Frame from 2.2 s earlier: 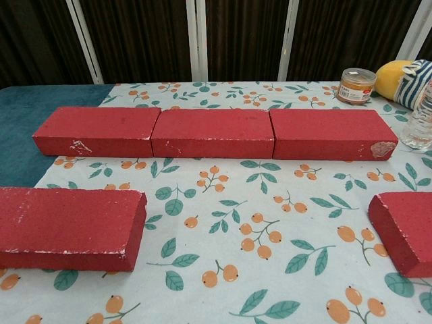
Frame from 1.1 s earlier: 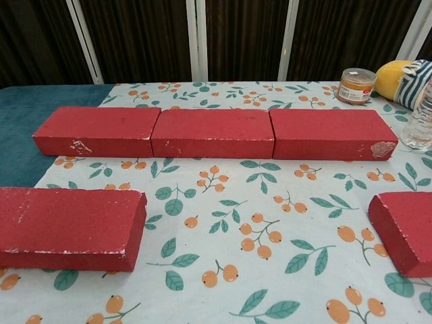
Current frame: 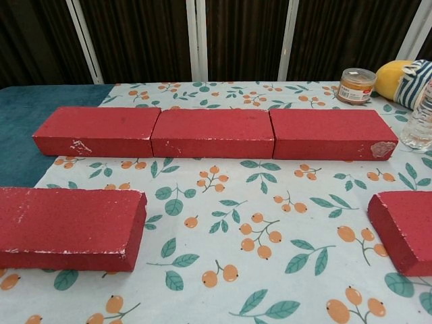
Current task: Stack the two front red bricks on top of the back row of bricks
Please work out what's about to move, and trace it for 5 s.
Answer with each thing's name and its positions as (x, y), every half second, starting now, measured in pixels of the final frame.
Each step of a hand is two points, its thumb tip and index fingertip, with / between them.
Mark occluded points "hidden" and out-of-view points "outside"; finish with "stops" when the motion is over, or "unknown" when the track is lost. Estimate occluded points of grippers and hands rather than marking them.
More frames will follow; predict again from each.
red brick: (413, 232) (411, 230) (405, 191) (368, 126) (295, 103) (249, 103) (246, 104) (259, 104) (267, 109) (264, 112) (269, 113)
right robot hand: outside outside outside (393, 149)/(364, 93) (303, 117)/(282, 79) (255, 115)/(244, 82) (252, 116)/(241, 83) (265, 115)/(254, 83) (273, 120)/(260, 88) (271, 124)/(257, 91) (276, 125)/(262, 91)

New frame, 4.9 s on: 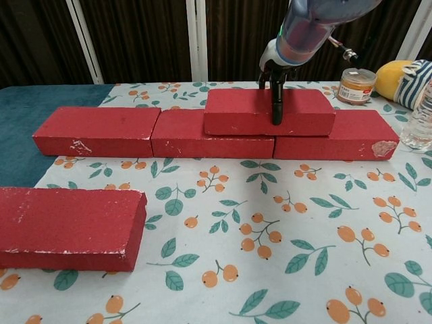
left robot hand: outside outside outside outside outside outside outside outside (4, 210)/(51, 141) (14, 247)/(80, 171) (23, 258)/(88, 183)
right robot hand: (277, 124)/(262, 91) (275, 126)/(260, 90) (273, 125)/(259, 88) (270, 121)/(257, 84) (270, 89)/(248, 45) (394, 57)/(410, 32) outside outside outside outside outside

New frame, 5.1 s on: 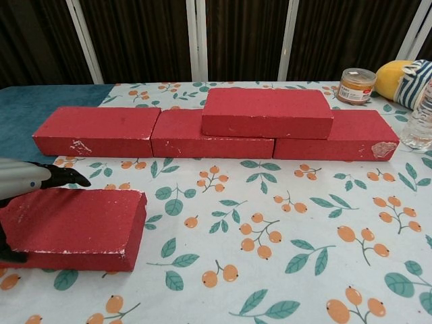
red brick with chipped edges: (62, 229) (61, 225) (63, 218) (70, 184) (89, 127) (114, 65) (129, 80) (125, 93) (133, 103) (137, 104) (140, 107)
left robot hand: (24, 259)/(89, 185) (26, 254)/(87, 181) (30, 247)/(89, 178) (44, 211)/(96, 148) (71, 149)/(111, 97) (103, 80)/(128, 42) (117, 92)/(143, 57) (112, 105)/(144, 70) (119, 115)/(153, 81) (124, 116)/(157, 82) (128, 119)/(160, 84)

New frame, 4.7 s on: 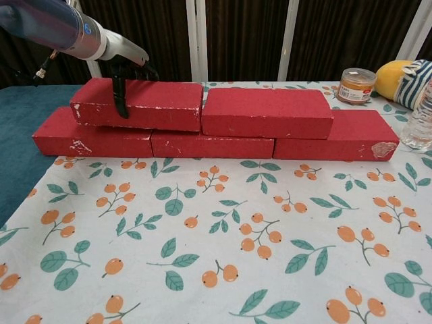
red brick with chipped edges: (138, 105) (142, 108) (143, 109) stops
left robot hand: (126, 117)/(158, 82) (130, 120)/(161, 85) (132, 122)/(163, 86) (133, 123)/(163, 87) (134, 124)/(164, 88) (134, 126)/(164, 89) (133, 128)/(164, 88) (132, 127)/(163, 88) (131, 124)/(162, 87) (130, 124)/(161, 86) (126, 100)/(155, 63)

